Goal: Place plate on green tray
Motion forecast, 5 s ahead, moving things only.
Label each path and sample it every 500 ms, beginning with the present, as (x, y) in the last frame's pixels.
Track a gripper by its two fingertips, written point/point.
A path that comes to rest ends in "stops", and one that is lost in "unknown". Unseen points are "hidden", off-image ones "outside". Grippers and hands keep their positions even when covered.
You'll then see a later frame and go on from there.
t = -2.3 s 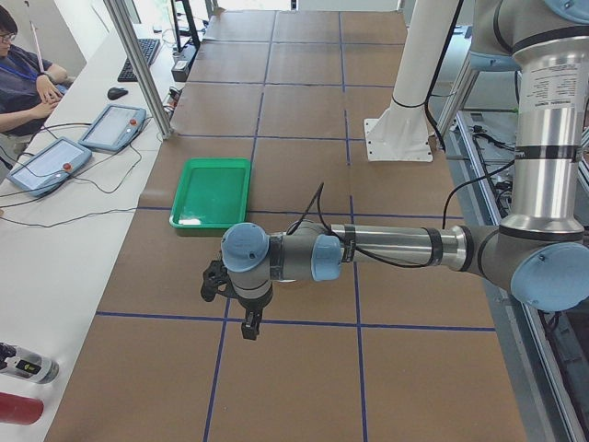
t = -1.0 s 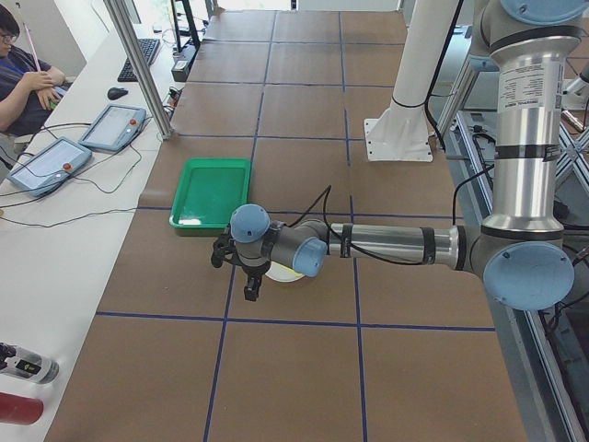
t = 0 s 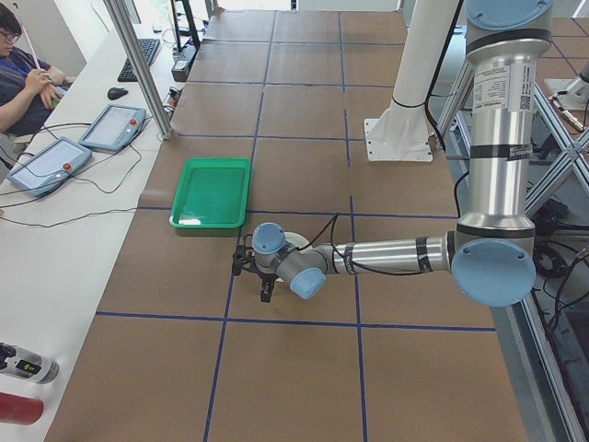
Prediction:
white plate with yellow utensil: (286, 257) (286, 257) (286, 256) (289, 251) (286, 237) (269, 217) (247, 203) (223, 192) (209, 186) stops
robot's left gripper: (269, 295)/(274, 270) (273, 291)/(278, 270) (275, 282)/(276, 278) (283, 272)/(283, 271) (286, 265)/(286, 264) (269, 249)/(269, 248) (241, 219)/(240, 218) (224, 207)/(223, 206) (217, 202)/(217, 202) (217, 204)/(216, 203) (222, 210)/(215, 194)

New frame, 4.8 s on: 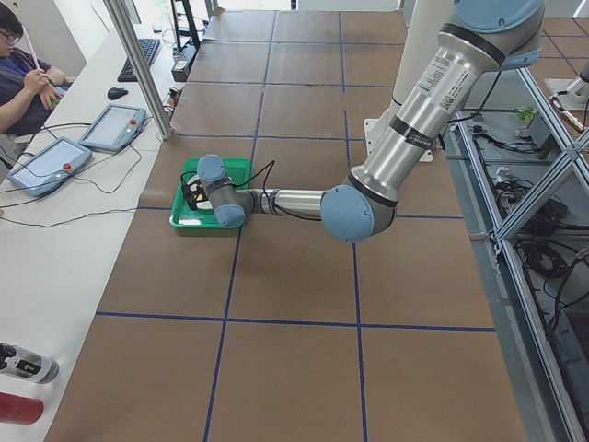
robot's left gripper: (221, 209)/(215, 197) (222, 206)/(215, 184) (218, 194)/(216, 170) (213, 201)/(220, 178) (202, 233)/(219, 211) (216, 305)/(233, 275) (260, 344)/(270, 310) (268, 345)/(274, 310) (268, 340)/(271, 304) stops

